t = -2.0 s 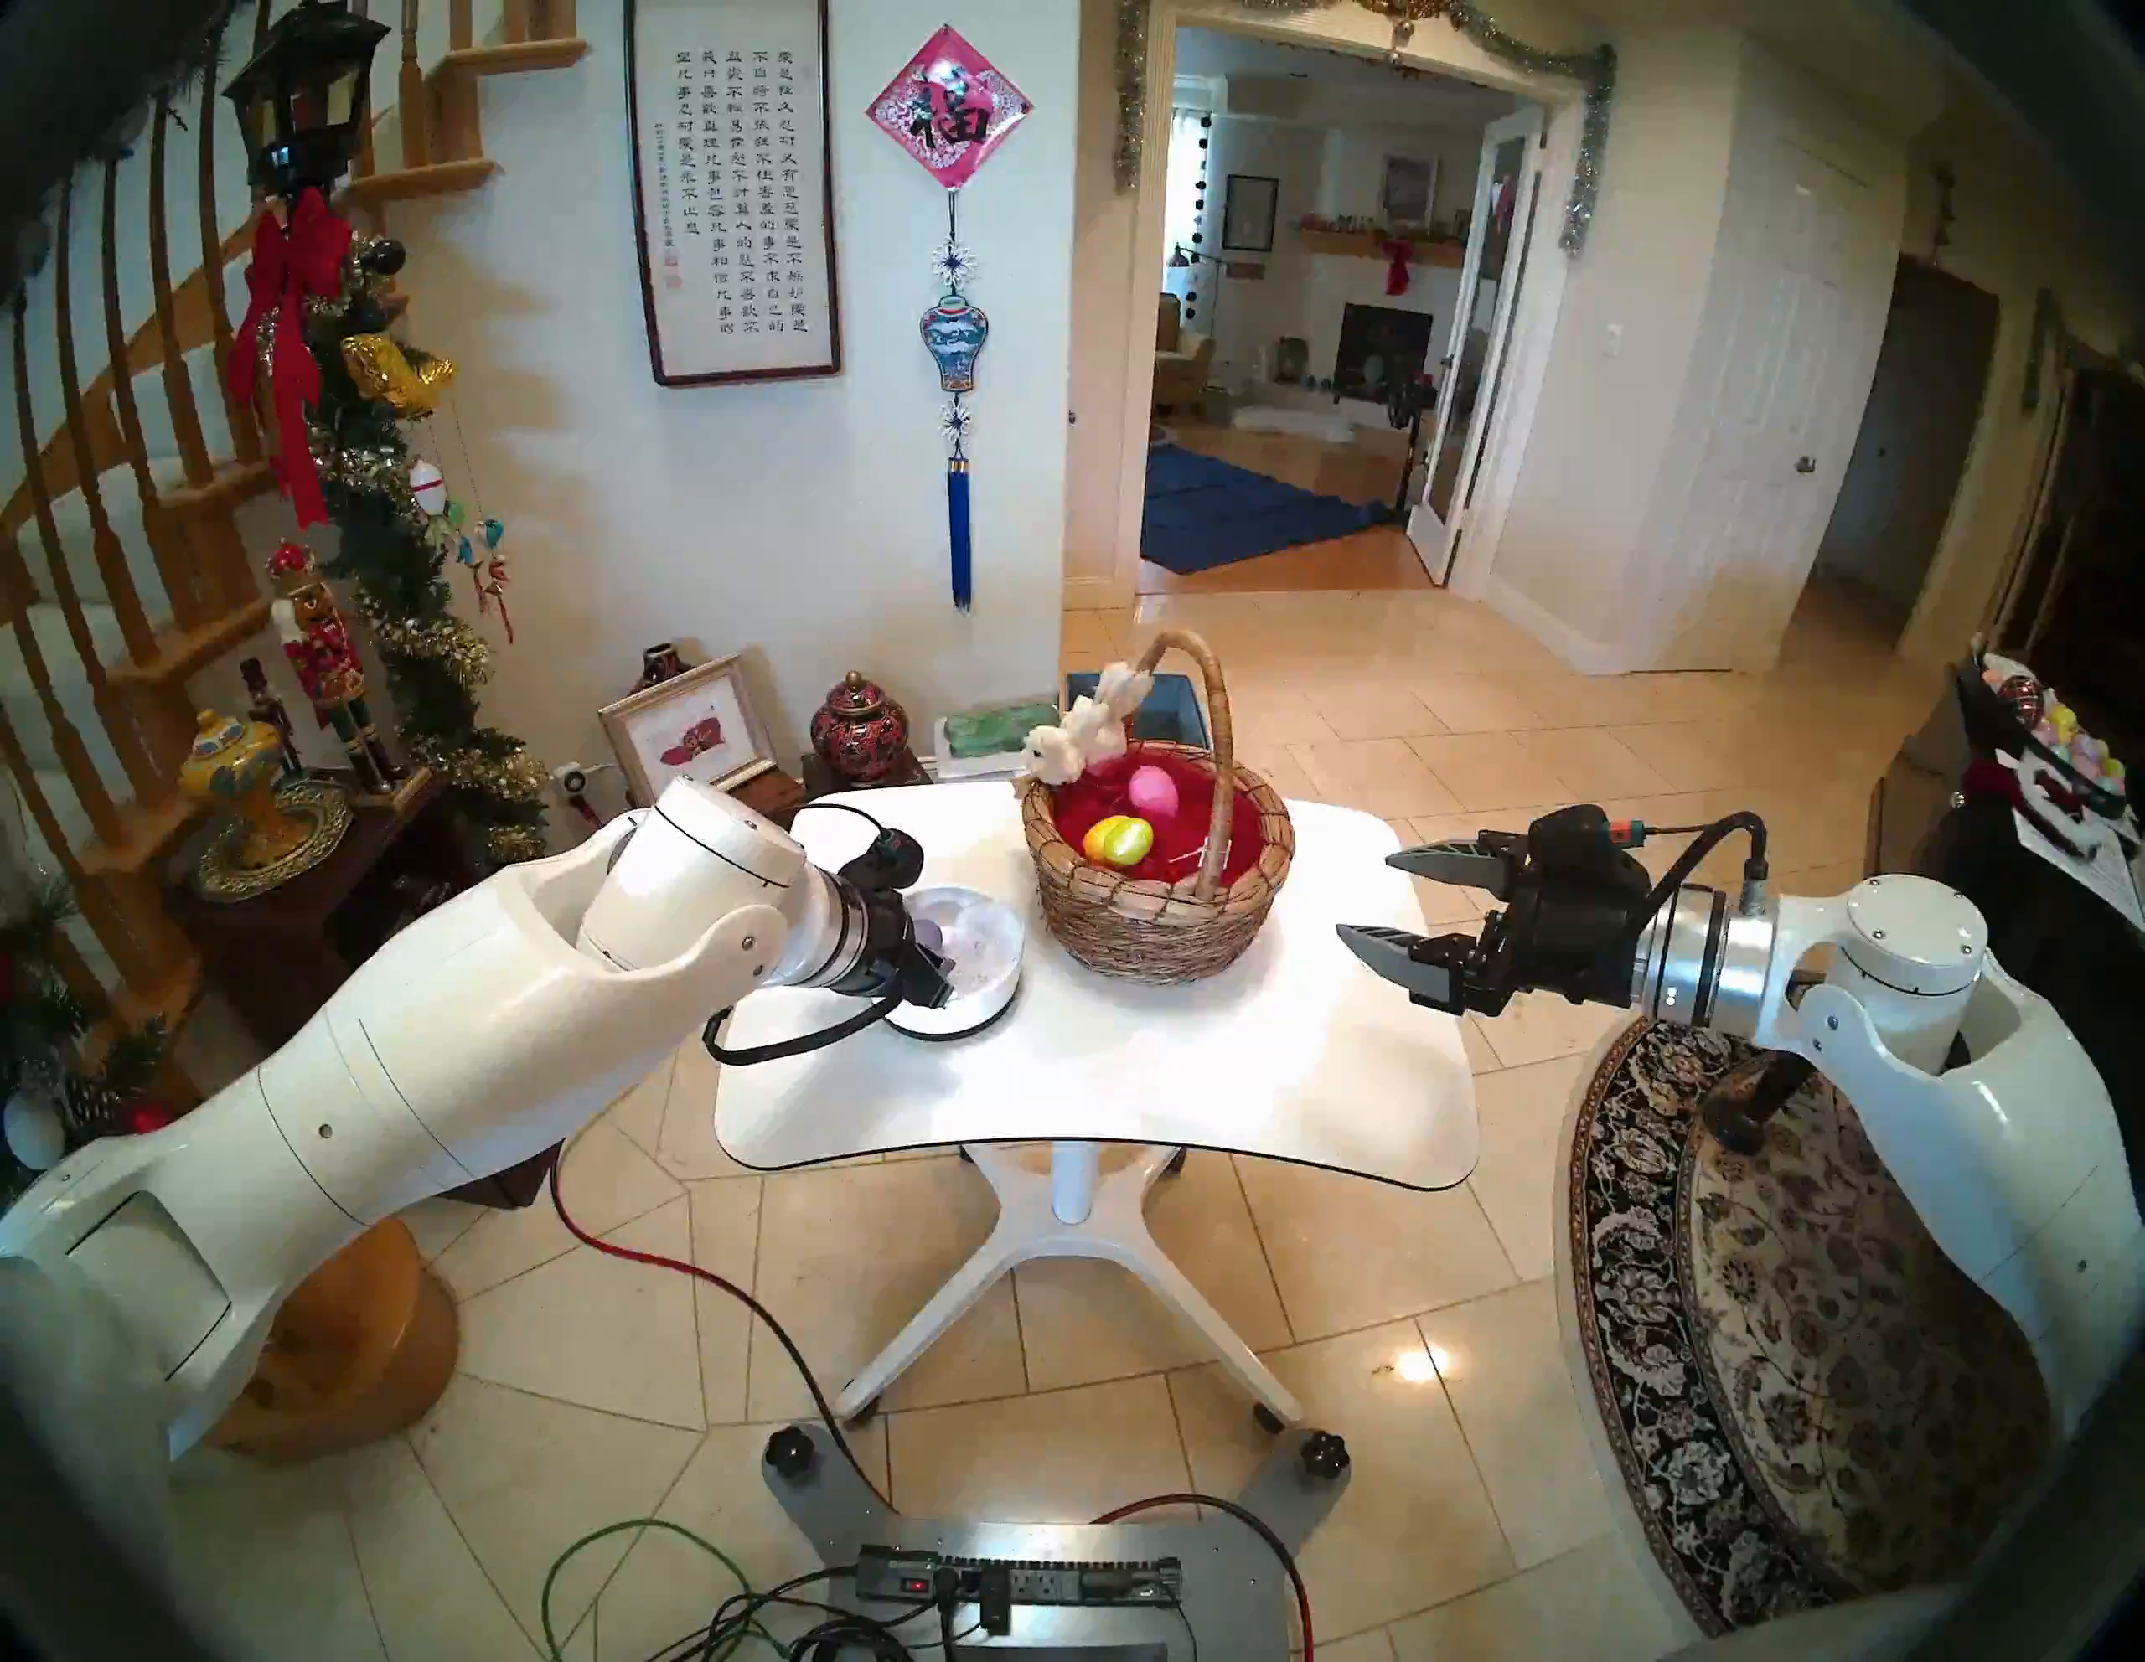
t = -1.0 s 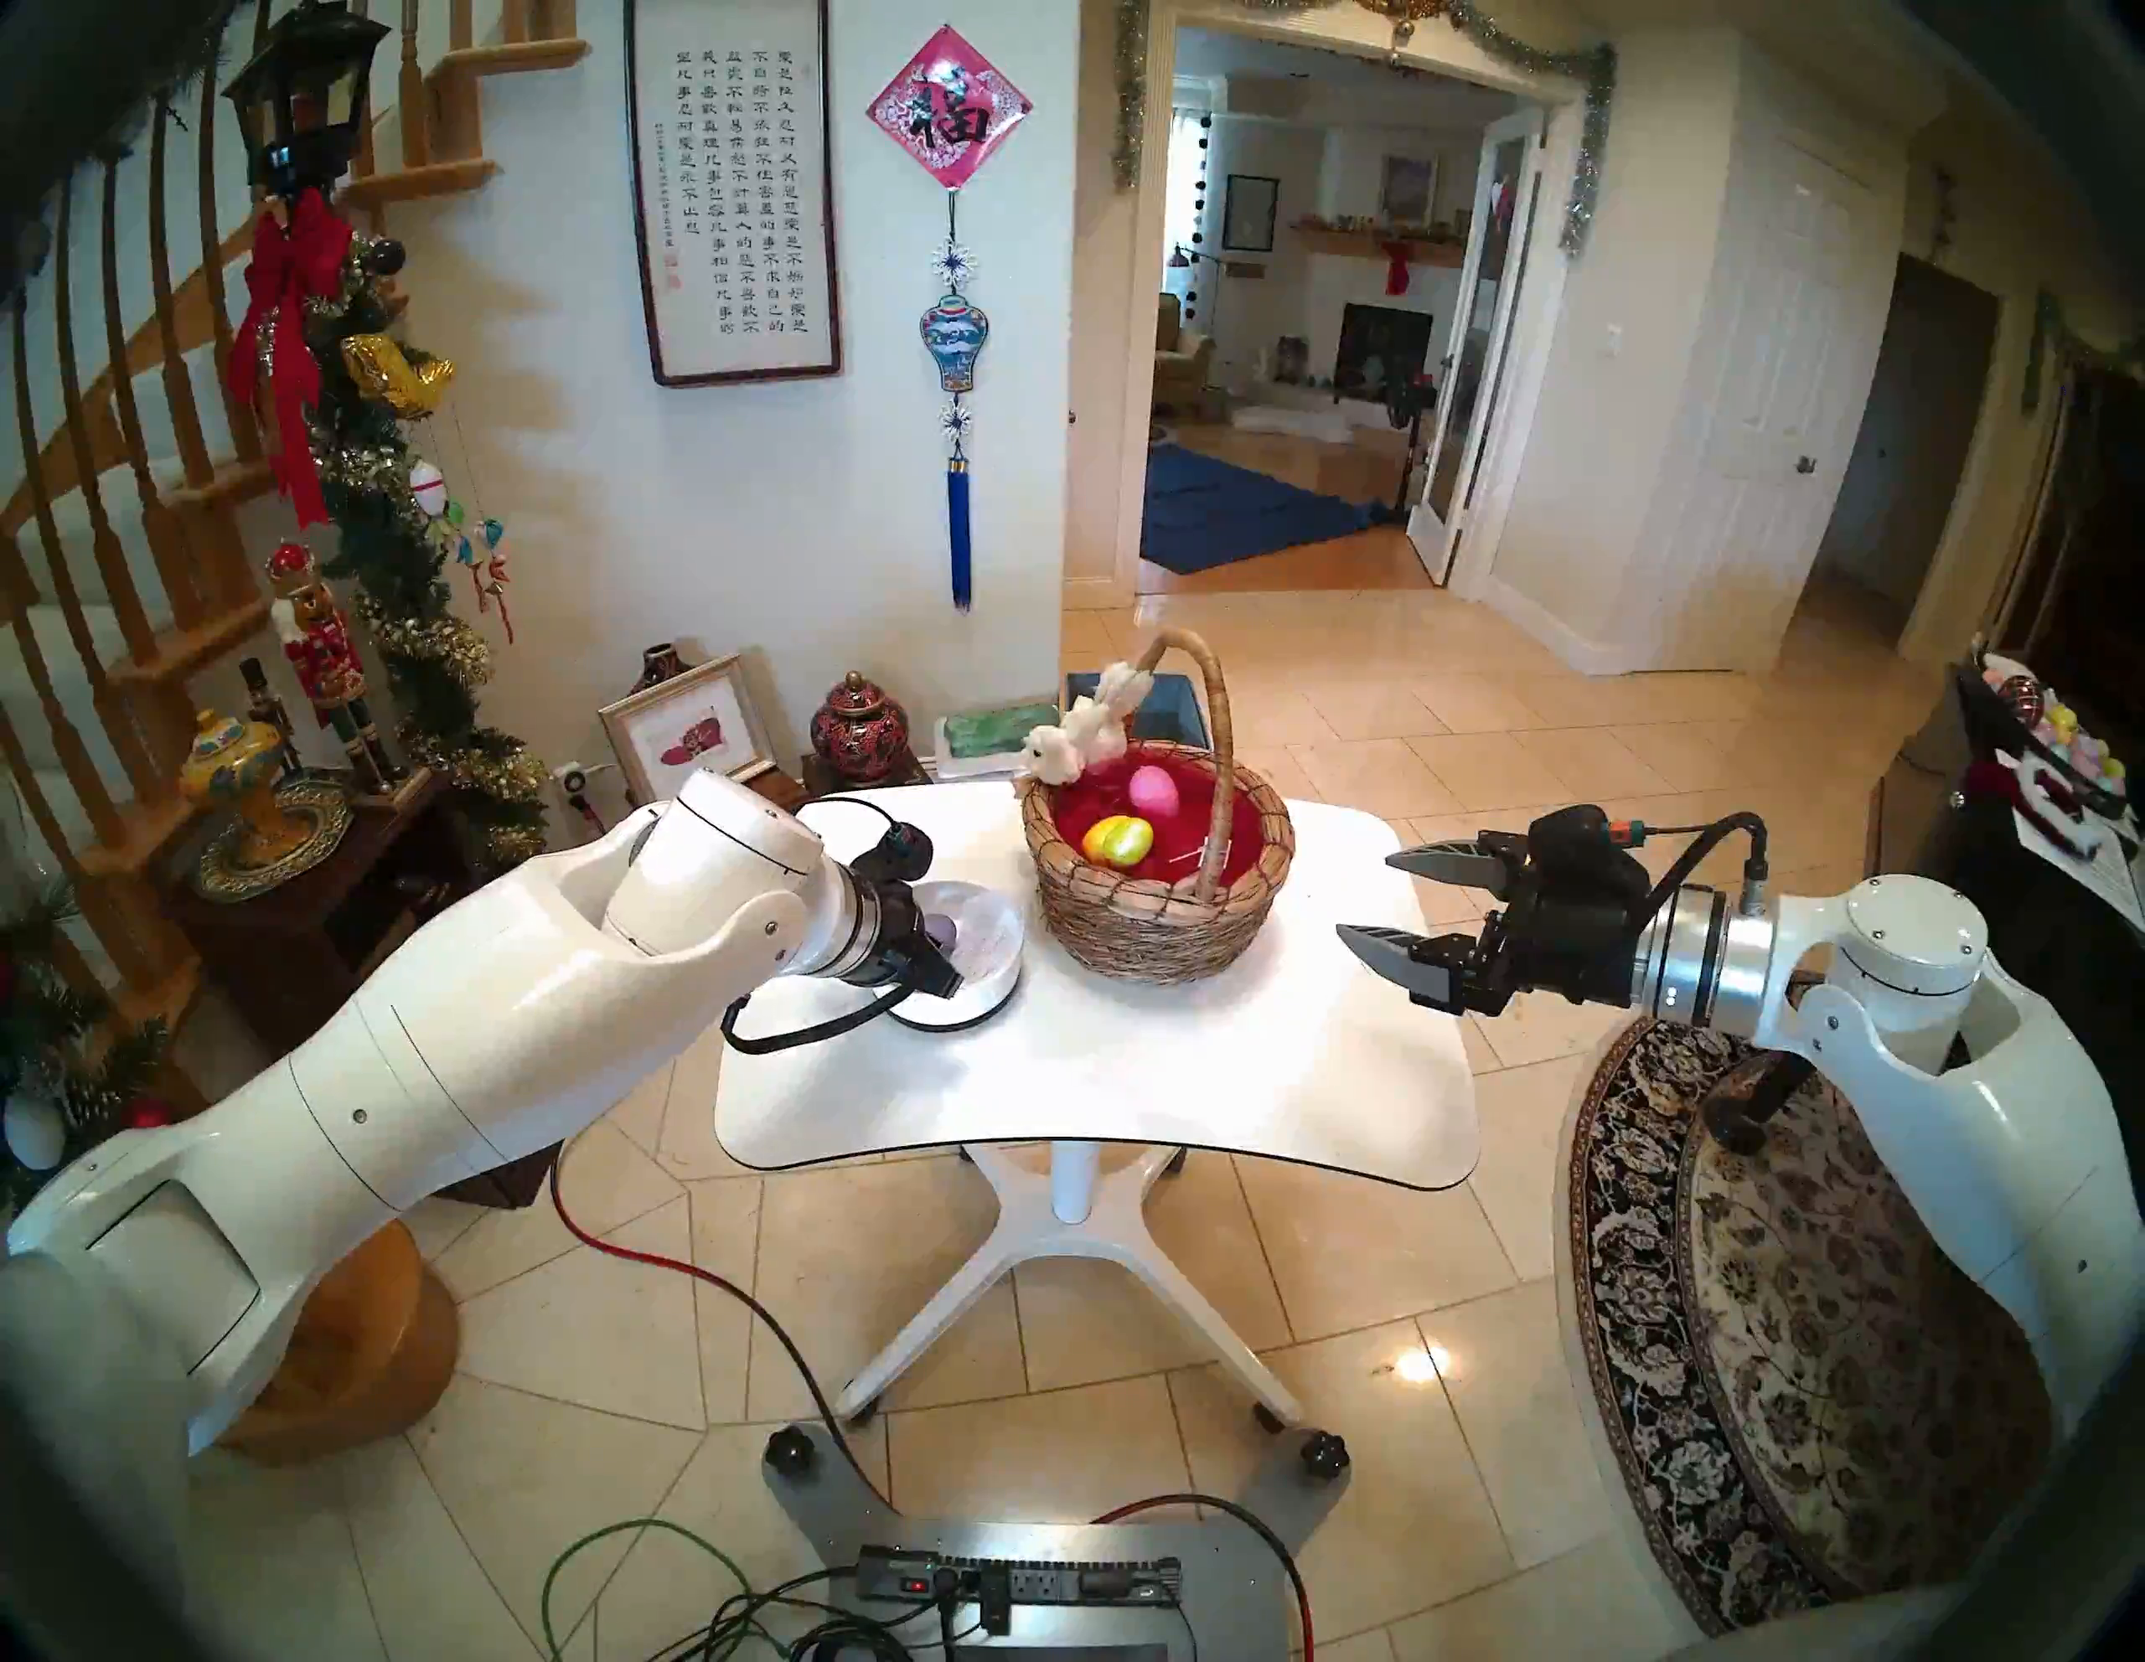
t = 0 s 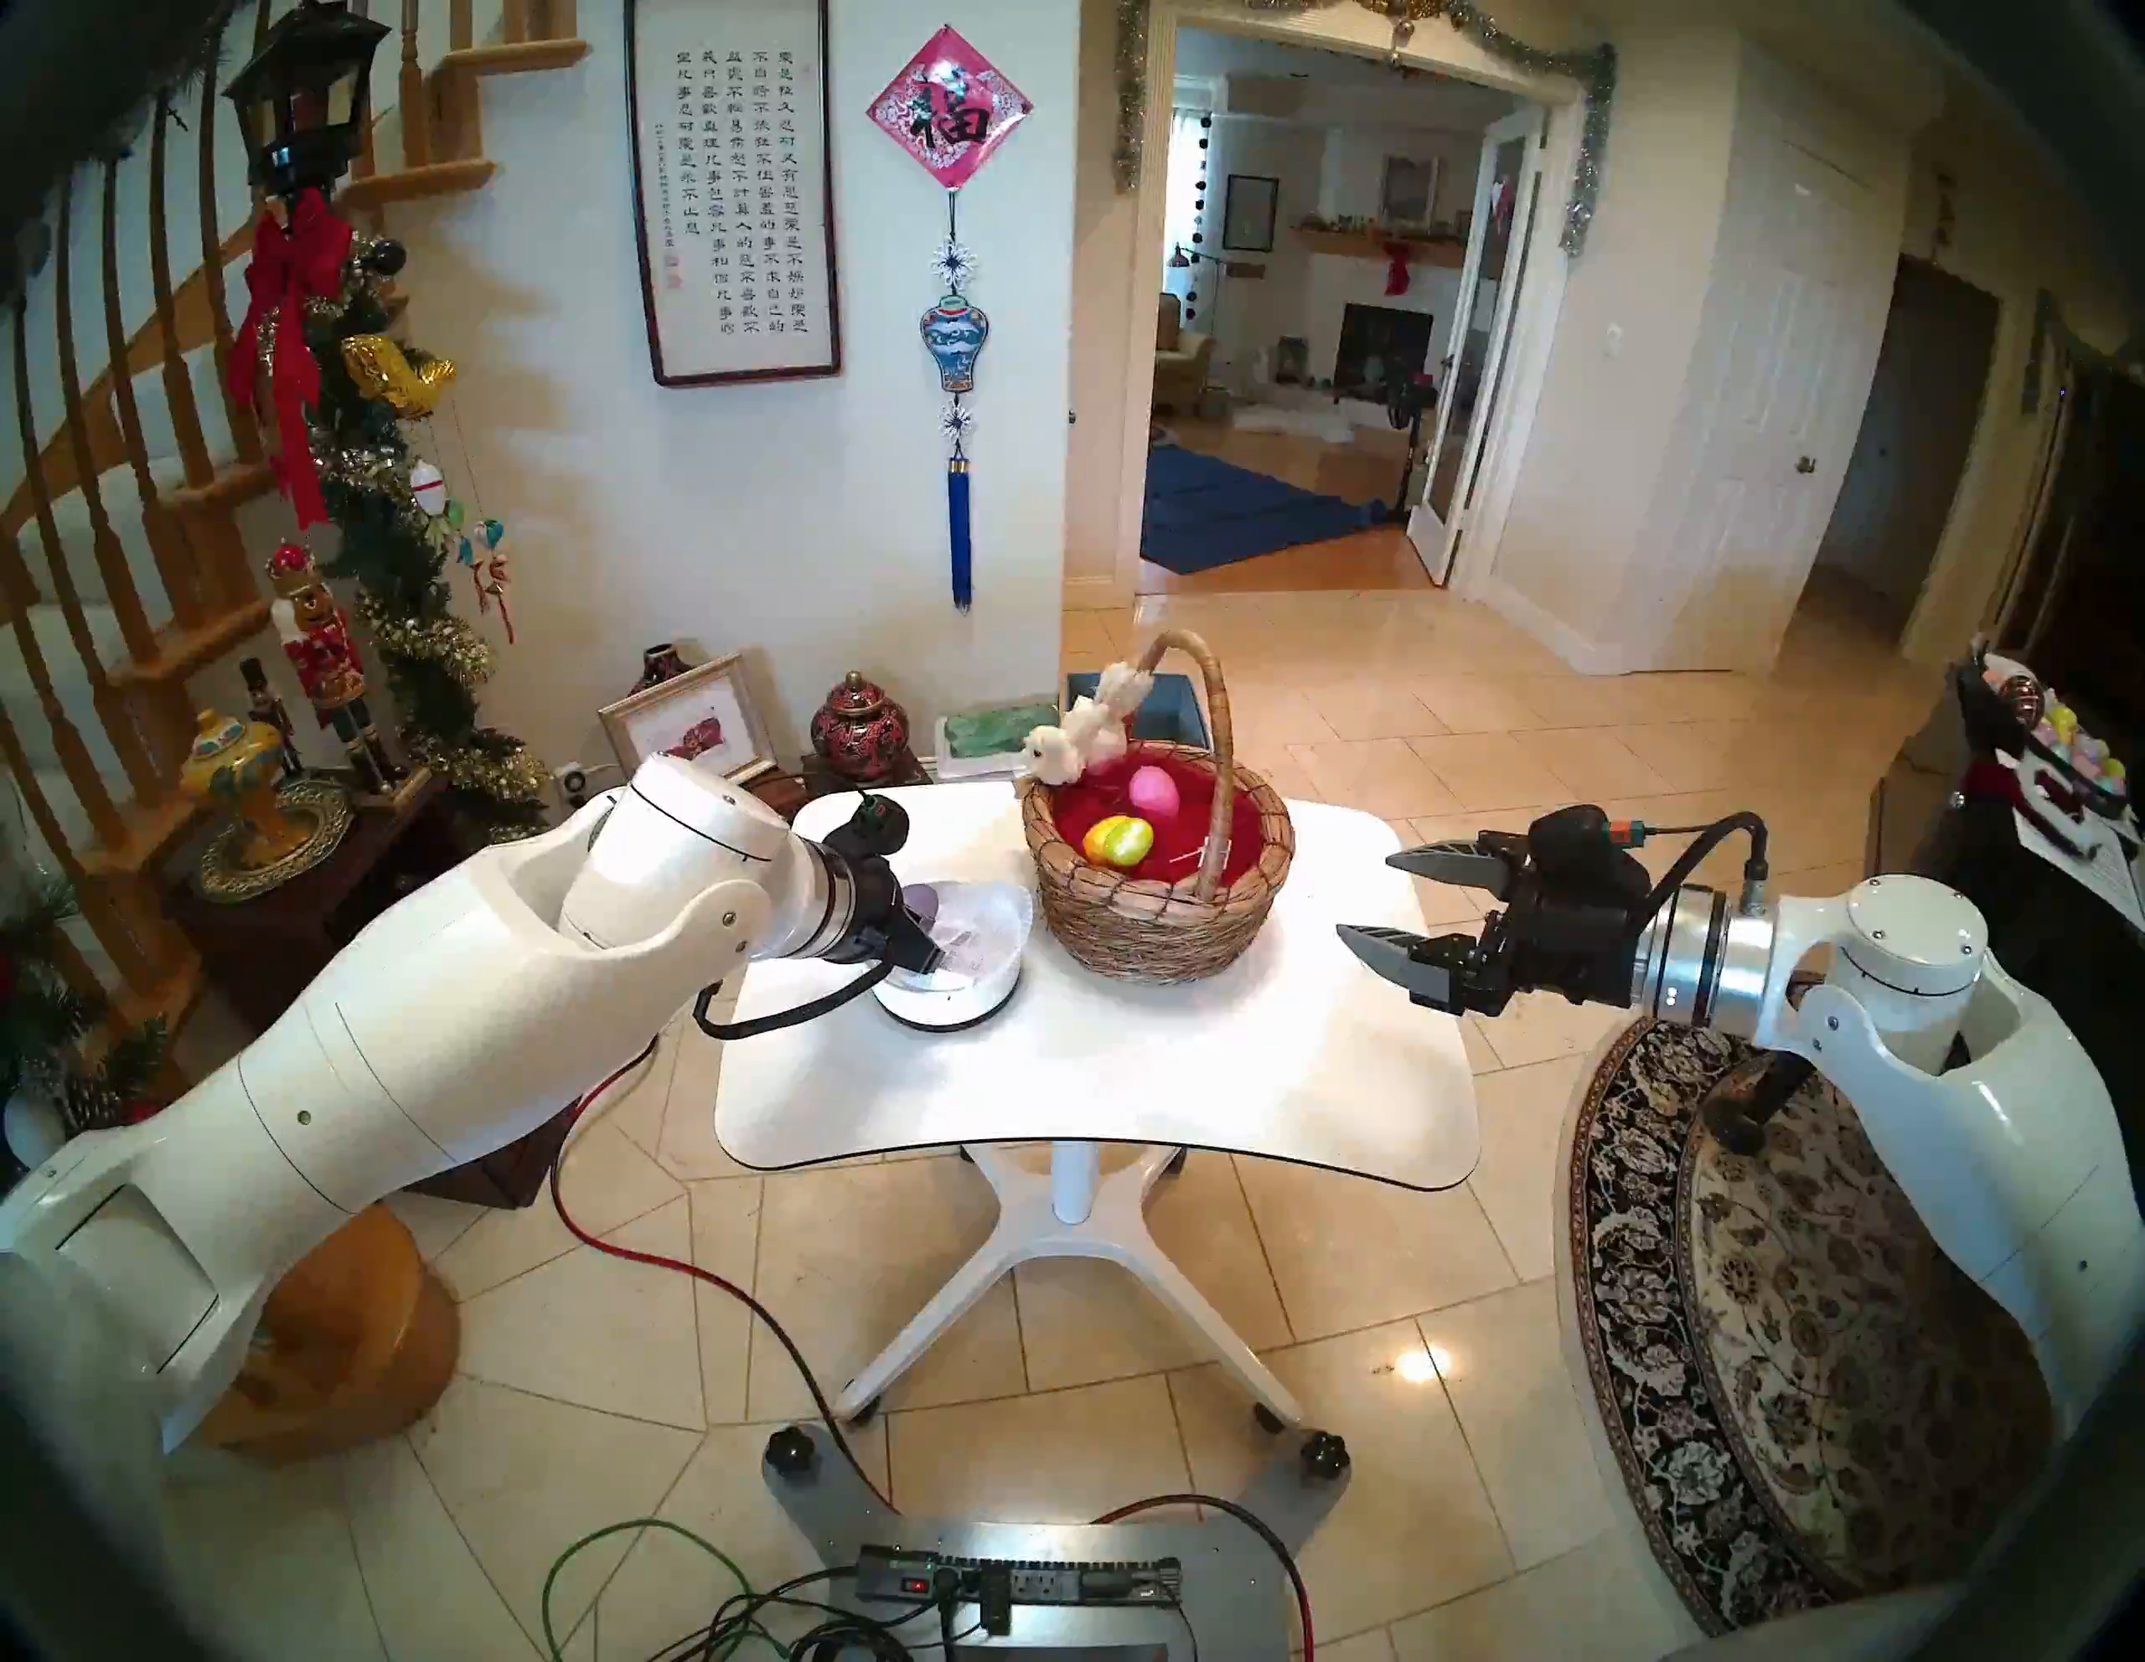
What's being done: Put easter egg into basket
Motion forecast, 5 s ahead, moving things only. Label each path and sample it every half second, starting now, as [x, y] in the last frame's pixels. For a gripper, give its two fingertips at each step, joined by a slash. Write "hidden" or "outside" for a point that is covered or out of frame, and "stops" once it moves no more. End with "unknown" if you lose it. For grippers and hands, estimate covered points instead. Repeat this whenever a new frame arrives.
purple easter egg: [915, 905] [908, 875] [903, 851] [900, 859] [892, 896] [896, 915] [909, 918] [918, 891] [926, 858] [947, 828] [1021, 811]
robot's left gripper: [866, 894]/[906, 921] [861, 864]/[903, 889] [854, 841]/[896, 864] [852, 837]/[894, 860] [835, 888]/[875, 909] [842, 910]/[883, 931] [855, 905]/[902, 928] [864, 904]/[903, 922] [854, 854]/[894, 872] [880, 814]/[919, 834] [956, 765]/[996, 788]

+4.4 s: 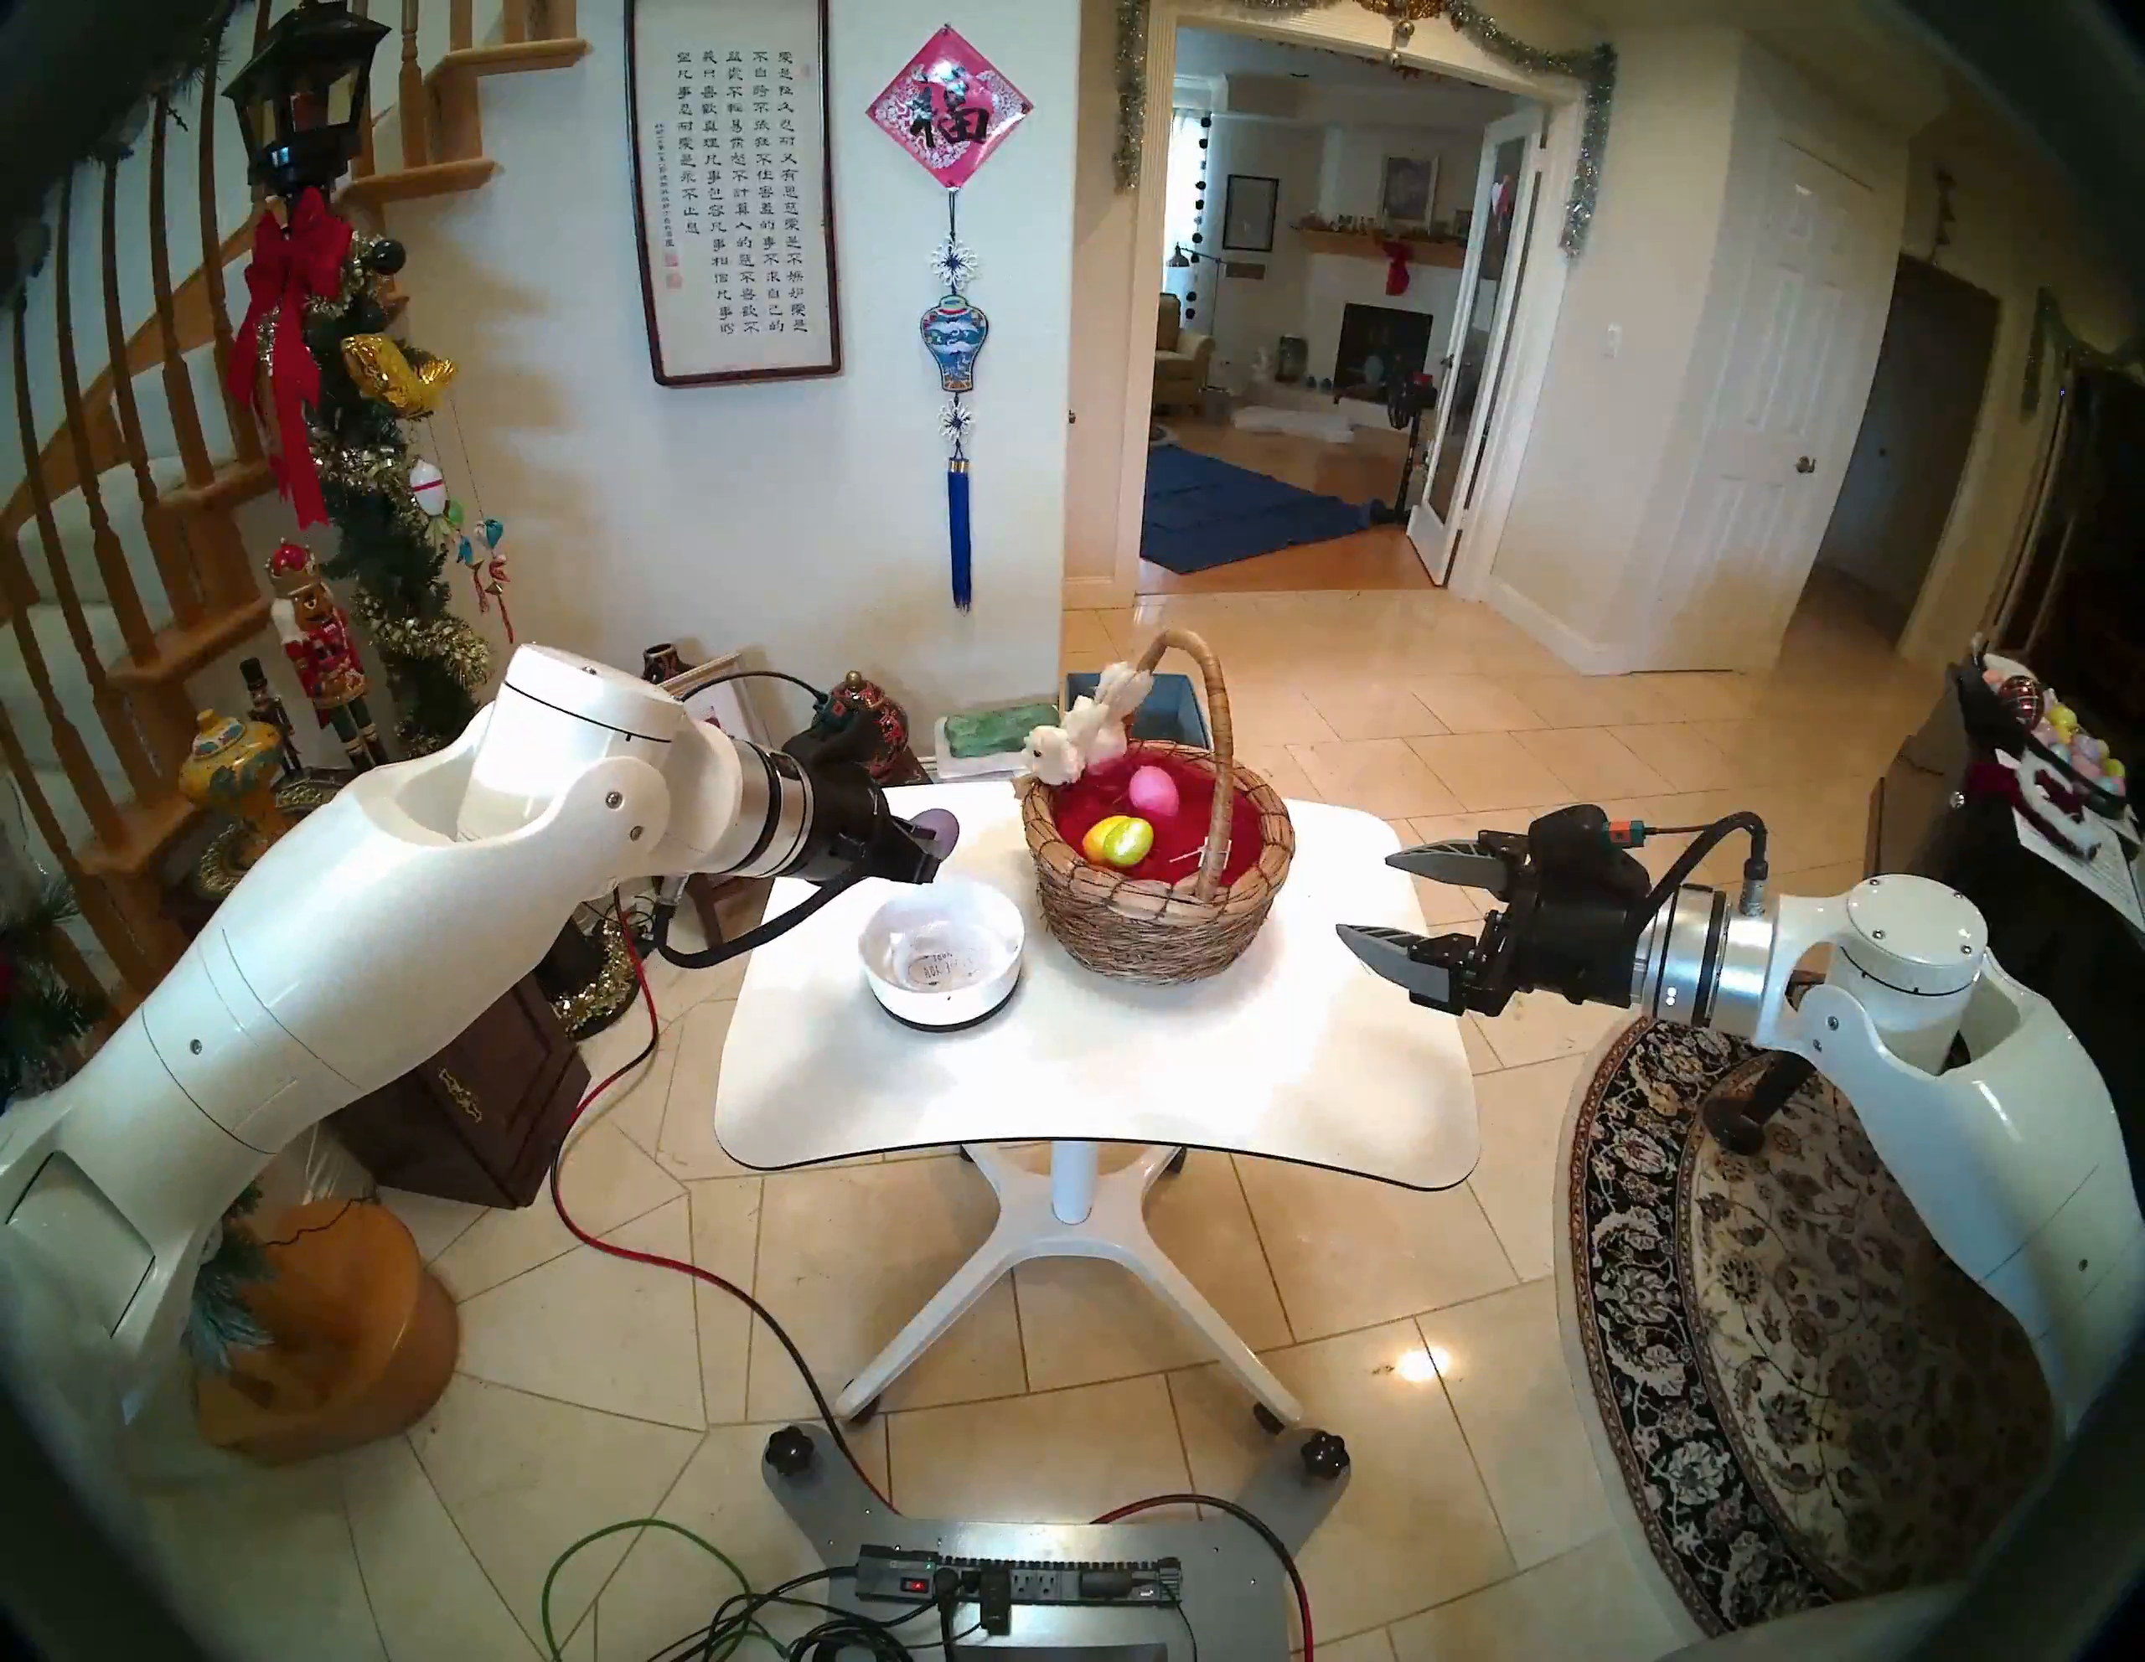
purple easter egg: [932, 831] [1006, 814] [1080, 798] [1143, 785] [1163, 788] [1179, 794] [1187, 804] stops
robot's left gripper: [872, 823]/[912, 842] [936, 770]/[977, 793] [1018, 774]/[1058, 799] [1097, 762]/[1136, 788] [1128, 758]/[1168, 784] [1142, 768]/[1180, 794] [1124, 766]/[1175, 802] [1108, 764]/[1169, 806] [1053, 741]/[1116, 781] [929, 767]/[1005, 809] [842, 812]/[917, 851]

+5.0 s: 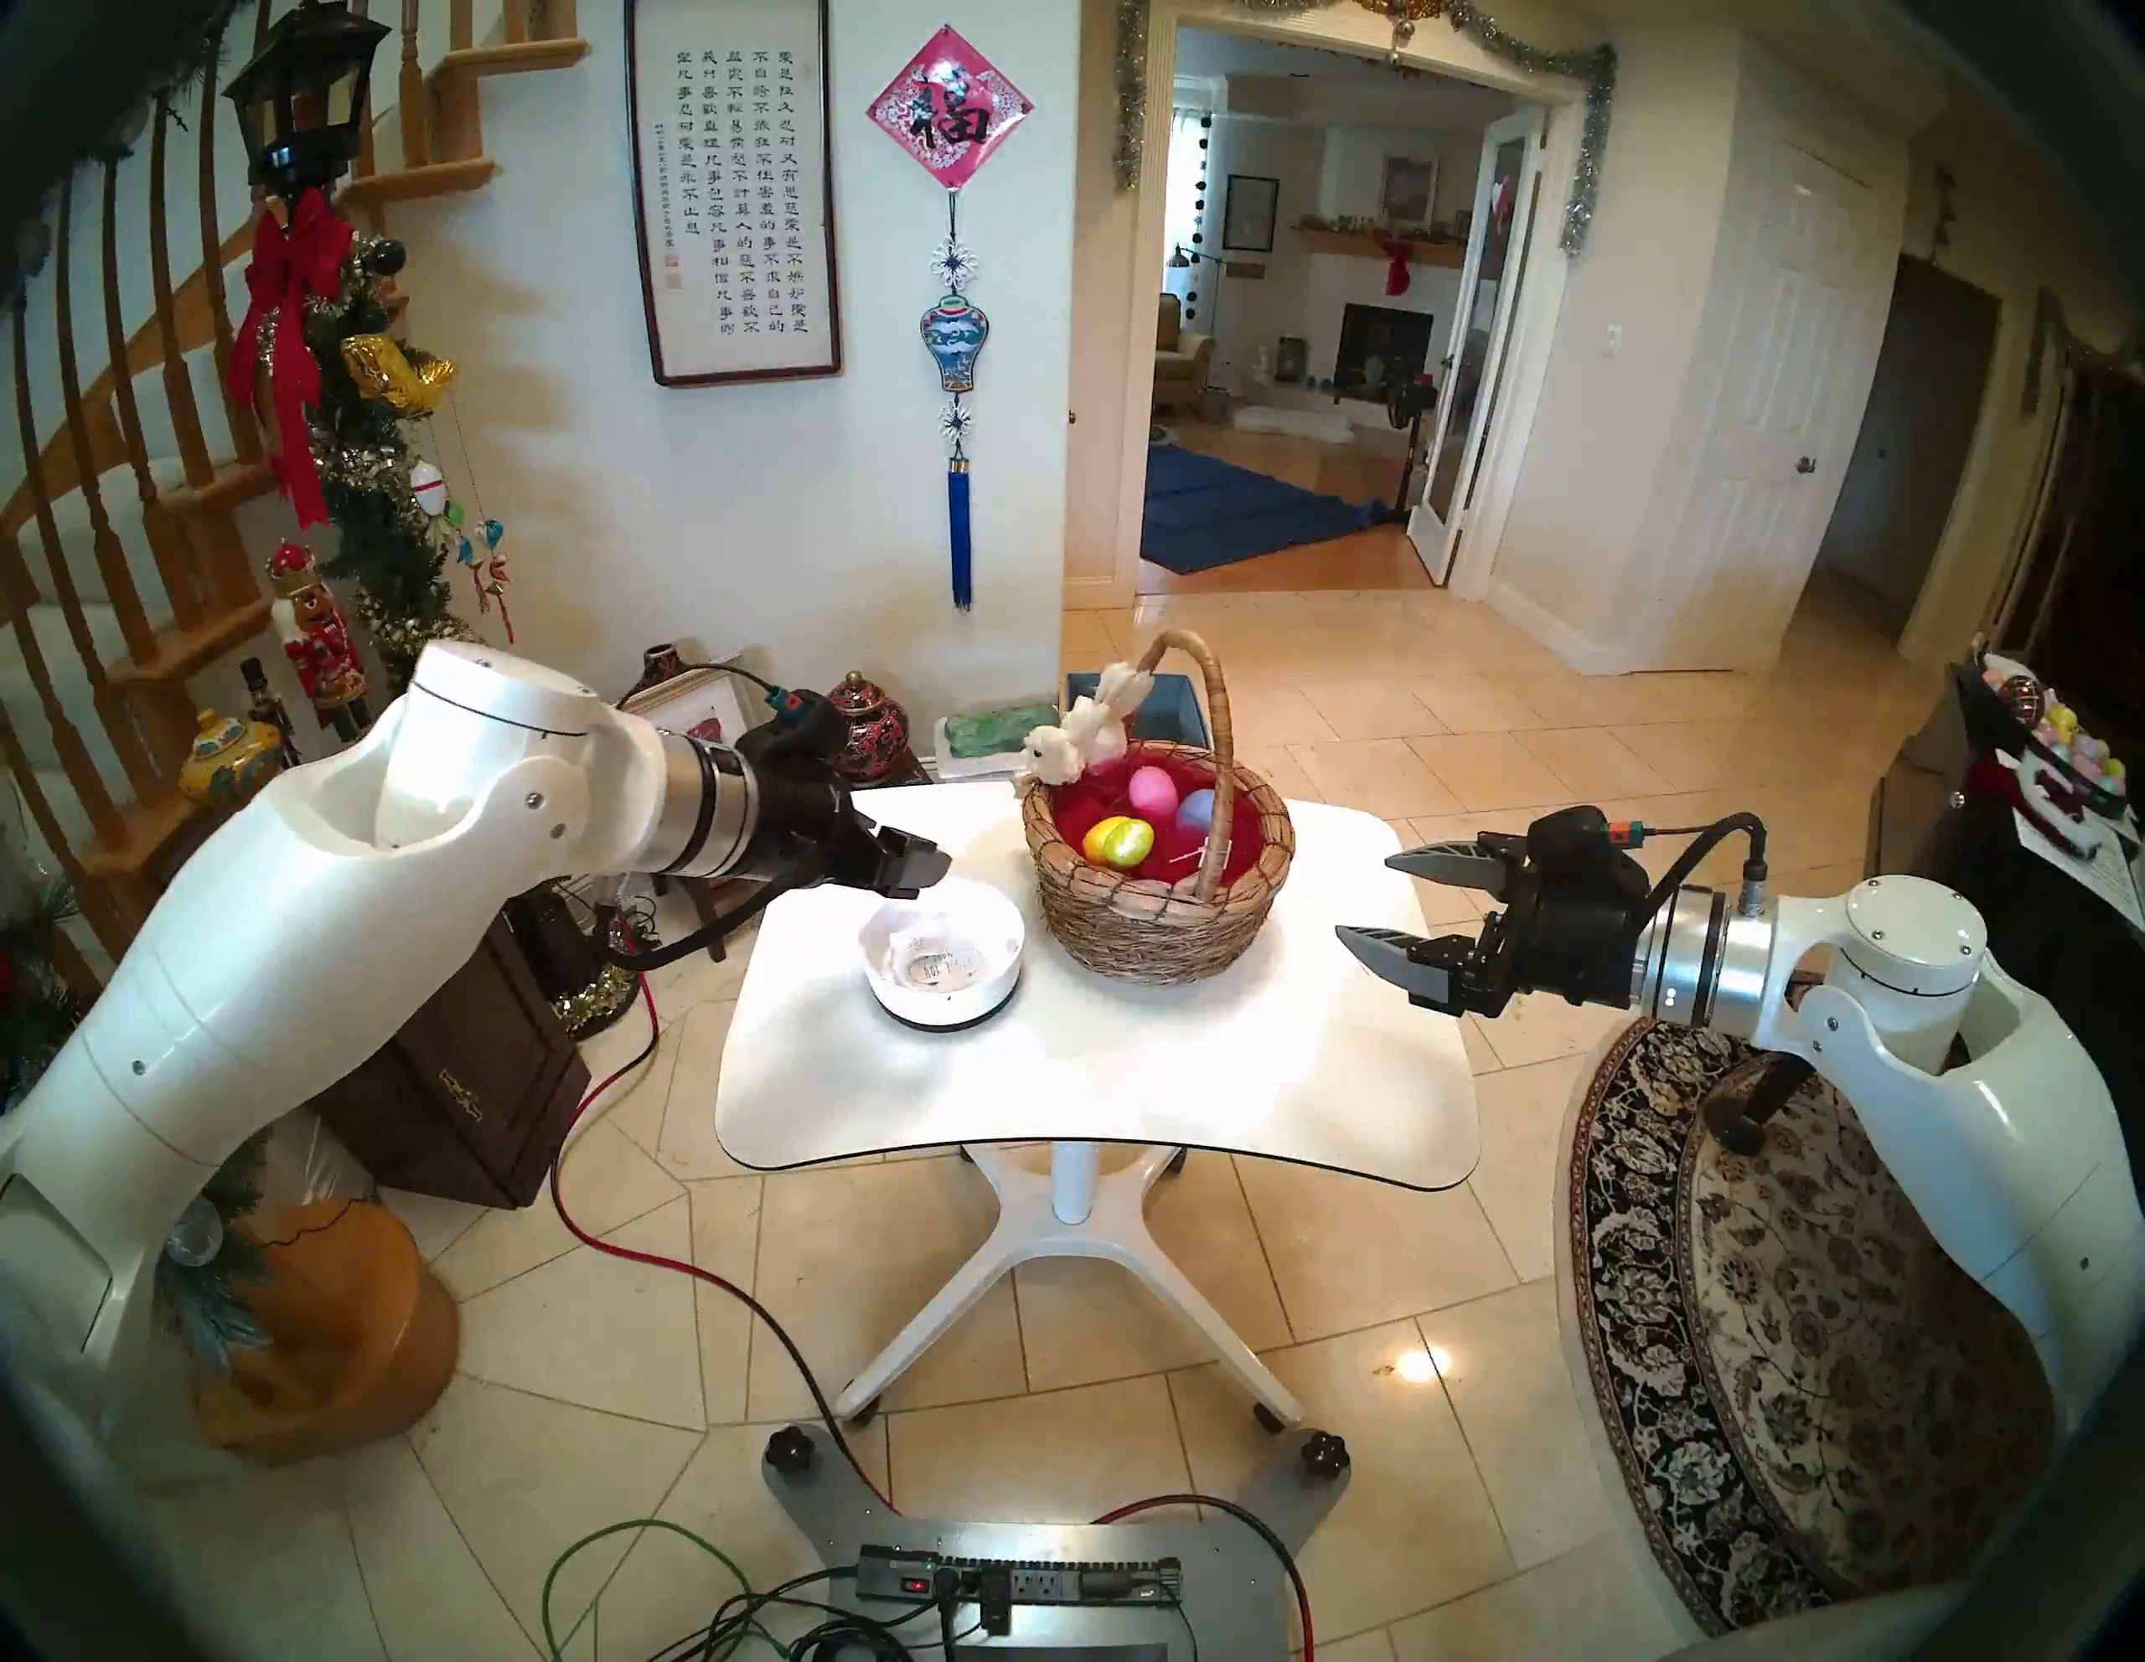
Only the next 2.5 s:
robot's left gripper: [842, 812]/[917, 851] [807, 867]/[874, 912] [788, 877]/[851, 930] [789, 861]/[851, 921] [790, 883]/[852, 945] [790, 881]/[852, 942]

